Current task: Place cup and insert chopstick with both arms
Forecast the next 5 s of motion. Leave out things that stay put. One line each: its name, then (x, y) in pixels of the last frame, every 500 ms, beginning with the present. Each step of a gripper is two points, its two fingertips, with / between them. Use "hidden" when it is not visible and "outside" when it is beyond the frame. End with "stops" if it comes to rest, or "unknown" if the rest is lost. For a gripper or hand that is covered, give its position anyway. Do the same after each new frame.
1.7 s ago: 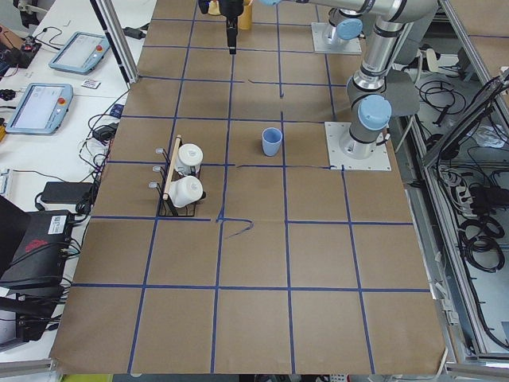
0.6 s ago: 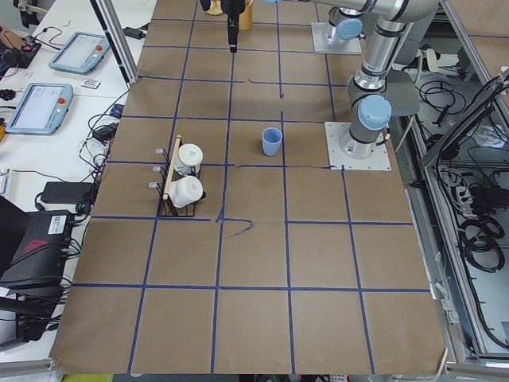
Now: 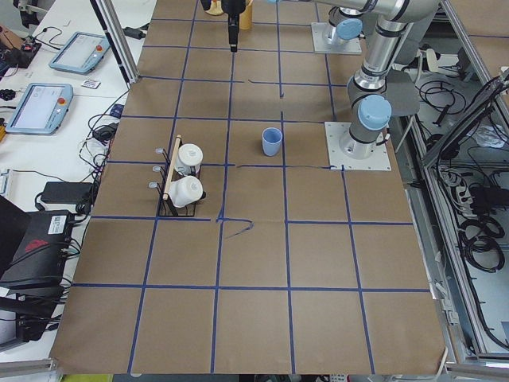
robot's left gripper: (234, 53)/(235, 37) (235, 54)/(236, 38) (238, 55)/(238, 39) (241, 57)/(241, 41) (241, 58)/(241, 42) (241, 59)/(240, 43) (246, 69)/(245, 53) (266, 108)/(264, 93) (272, 131)/(271, 116) (277, 137)/(278, 125) (275, 132)/(275, 131)

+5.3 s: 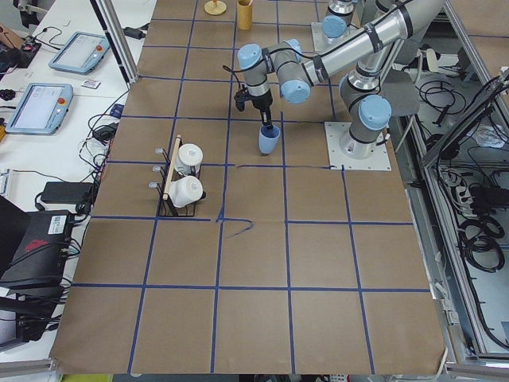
light blue cup: (269, 140) (253, 121) (237, 100) (221, 79) (221, 73) (223, 70) stops
robot's left gripper: (270, 130)/(270, 129) (250, 107)/(249, 107) (233, 80)/(232, 79) (219, 68)/(218, 68) (215, 63)/(215, 63) (221, 59)/(220, 59) (223, 59)/(223, 59) (221, 62)/(216, 56) (212, 56)/(203, 41) (228, 54)/(227, 38) (239, 61)/(242, 45)
robot's right gripper: outside outside outside outside outside outside outside outside outside outside (237, 6)/(238, 5)

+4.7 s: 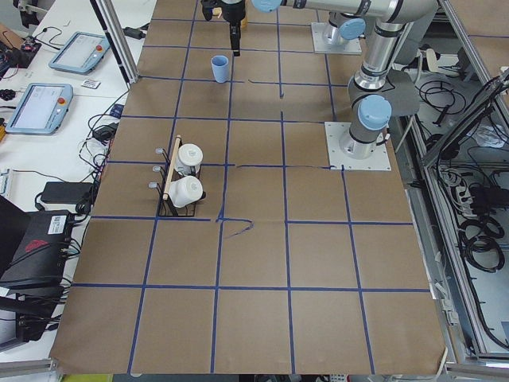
pink chopstick: hidden hidden (224, 48) (225, 54) (226, 59) stops
robot's right gripper: outside (237, 20)/(238, 19) (239, 33)/(239, 32) (242, 38)/(242, 37) (241, 43)/(241, 42) (240, 45)/(241, 42) (239, 45)/(240, 40) (228, 26)/(227, 20) outside outside outside

